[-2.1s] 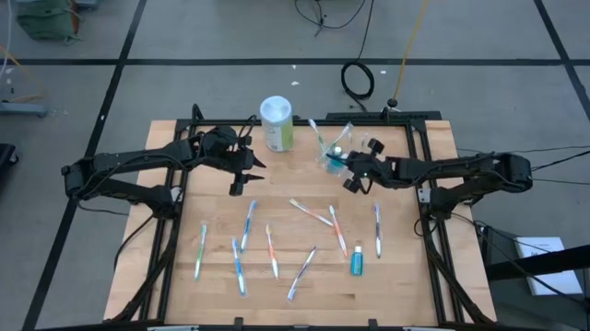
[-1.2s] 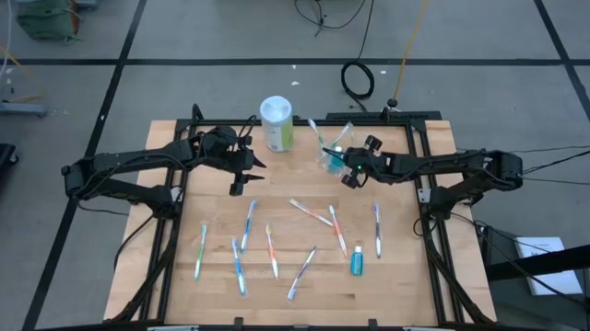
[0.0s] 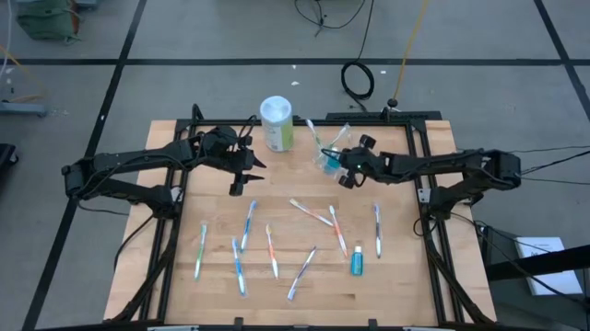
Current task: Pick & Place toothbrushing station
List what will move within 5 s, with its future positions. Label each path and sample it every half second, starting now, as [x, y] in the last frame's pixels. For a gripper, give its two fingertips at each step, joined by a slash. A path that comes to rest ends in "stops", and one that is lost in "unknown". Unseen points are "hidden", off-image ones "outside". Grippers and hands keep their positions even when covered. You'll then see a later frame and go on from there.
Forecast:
purple and white toothbrush: [378, 231] [378, 231] [378, 231] [378, 231] [378, 231] [378, 231] [378, 231] [379, 231] [373, 220] [335, 176] [332, 148]
green and white toothbrush: [317, 140] [312, 139] [305, 143] stops
robot's left gripper: [265, 168]/[264, 178] [265, 168]/[263, 178] [265, 168]/[263, 178] [265, 168]/[264, 178] [265, 169]/[264, 179] [262, 183]/[260, 193] [263, 187]/[260, 197] [263, 188]/[260, 199] [263, 190]/[260, 200] [265, 194]/[262, 205] [265, 199]/[262, 210]
robot's right gripper: [343, 155]/[343, 155] [339, 156]/[339, 156] [329, 160]/[329, 160] [323, 162]/[323, 162] [304, 169]/[304, 169] [343, 203]/[344, 200] [375, 217]/[382, 214] [378, 217]/[385, 214] [368, 209]/[369, 208] [334, 161]/[334, 161] [329, 145]/[330, 145]

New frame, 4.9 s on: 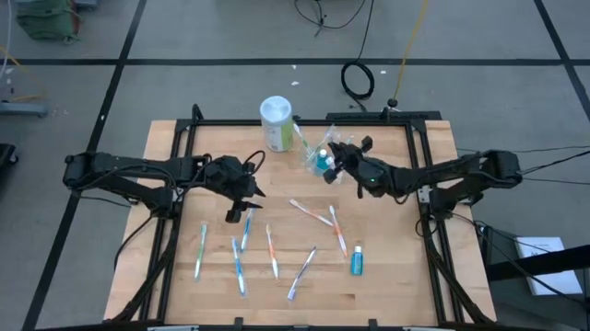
blue and white toothbrush: [248, 226] [248, 226] [248, 226] [248, 226] [248, 226] [248, 226] [251, 217] [279, 182] [299, 148] [305, 135] [311, 136]
blue and white toothbrush: [239, 267] [239, 267] [239, 267] [239, 267] [239, 267] [239, 267] [226, 266] stops
robot's left gripper: [265, 197]/[262, 208] [264, 204]/[262, 215] [261, 198]/[261, 209] [250, 192]/[255, 200] [249, 210]/[255, 217] [247, 217]/[253, 223] [255, 209]/[255, 210] [293, 170]/[293, 170] [300, 141]/[300, 141] [303, 125]/[303, 125] [312, 135]/[313, 135]
robot's right gripper: [330, 143]/[330, 143] [333, 155]/[333, 155] [335, 159]/[336, 158] [334, 163]/[339, 159] [337, 164]/[342, 158] [336, 166]/[341, 160] stops

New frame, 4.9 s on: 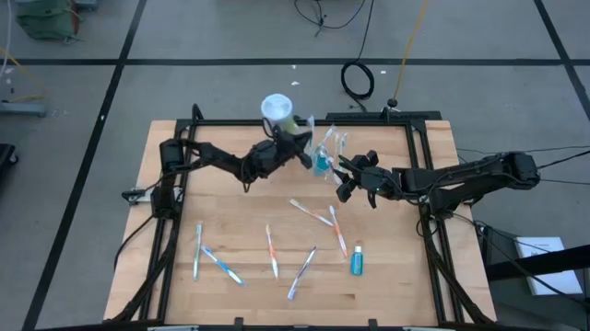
orange and white toothbrush: [338, 231] [338, 231] [338, 231] [338, 231] [338, 231] [338, 231] [338, 231] [338, 231] [338, 231] [337, 225] [333, 203]
robot's left gripper: [312, 133]/[312, 133] [312, 139]/[315, 141] [304, 138]/[310, 146] [284, 147]/[289, 157] [267, 155]/[272, 166] [247, 158]/[252, 169] [245, 156]/[249, 167] [242, 158]/[246, 169] stops
robot's right gripper: [334, 170]/[339, 164] [334, 170]/[339, 164] [334, 170]/[339, 164] [334, 170]/[339, 164] [333, 171]/[338, 166] [322, 182]/[324, 176] [299, 209]/[303, 202] [324, 225]/[330, 221] [328, 224]/[333, 221] [332, 218]/[333, 217] [318, 202]/[318, 202]

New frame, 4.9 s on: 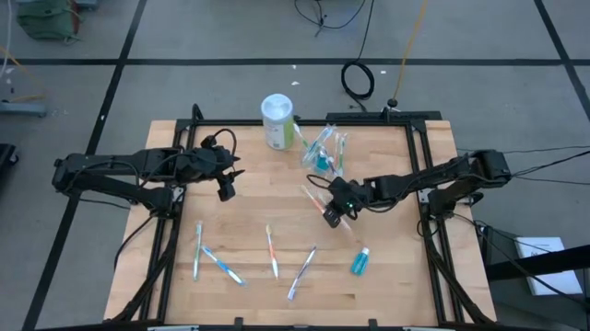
orange and white toothbrush: [336, 212] [324, 166] [339, 151] [334, 159] [330, 167] stops
orange and white toothbrush: [272, 252] [272, 252] [272, 252] [272, 252] [272, 252] [272, 252] [272, 252] [272, 252] [269, 246] [273, 213] [295, 154]
robot's left gripper: [240, 159]/[244, 170] [240, 159]/[244, 170] [240, 156]/[245, 167] [242, 156]/[246, 167] [245, 167]/[249, 177] [250, 192]/[253, 201] [251, 219]/[259, 224] [263, 235]/[271, 240] [270, 232]/[272, 234] [281, 210]/[281, 210] [303, 145]/[303, 145]
robot's right gripper: [326, 207]/[326, 207] [318, 158]/[319, 157] [342, 144]/[343, 143] [336, 155]/[337, 154] [331, 161]/[335, 158] stops

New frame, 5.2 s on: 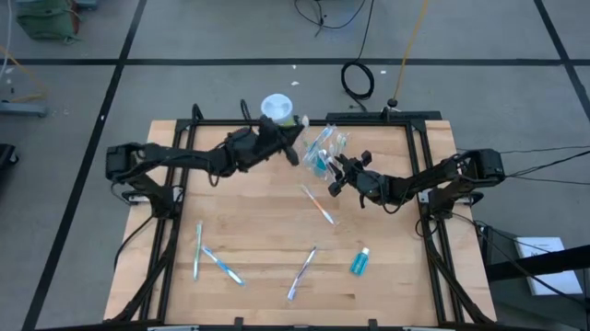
orange and white toothbrush: [303, 133] [311, 142] [313, 150] stops
robot's left gripper: [304, 125]/[304, 125] [311, 135]/[311, 135] [311, 146]/[312, 147] [308, 139]/[309, 141] [297, 125]/[303, 133] [263, 136]/[267, 144] [234, 136]/[238, 144] [230, 133]/[235, 141] [230, 133]/[235, 141] [228, 138]/[232, 145] [228, 138]/[233, 146]
robot's right gripper: [329, 162]/[334, 158] [330, 162]/[335, 157] [331, 162]/[335, 158] [331, 163]/[336, 158] [331, 163]/[336, 159] [328, 165]/[332, 161] [329, 177]/[333, 172] [304, 205]/[307, 199] [308, 206]/[311, 201] [309, 195]/[312, 190] [320, 198]/[323, 195]

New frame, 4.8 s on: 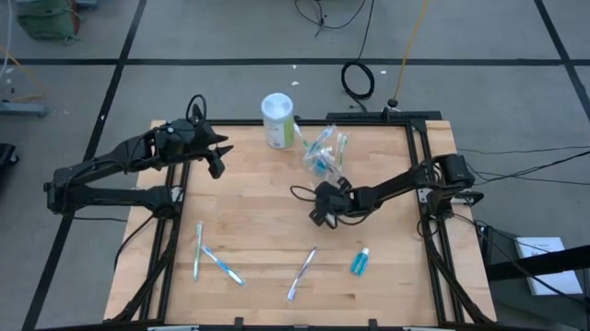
orange and white toothbrush: [321, 204] [324, 200] [338, 163] [338, 141] [341, 148] [342, 154] stops
robot's left gripper: [228, 138]/[233, 146] [228, 139]/[233, 146] [228, 138]/[233, 146] [228, 138]/[233, 146] [228, 138]/[233, 146] [228, 138]/[233, 146] [228, 139]/[233, 146] [223, 155]/[228, 162] [216, 185]/[222, 190] [205, 220]/[212, 224] [213, 246]/[221, 249]
robot's right gripper: [316, 198]/[320, 194] [321, 201]/[321, 200] [338, 160]/[338, 160] [338, 140]/[338, 139] [338, 147]/[338, 147] [348, 158]/[348, 158] [349, 160]/[350, 159] [347, 155]/[354, 152] [351, 153]/[358, 149] [356, 139]/[364, 136] [349, 132]/[356, 128]

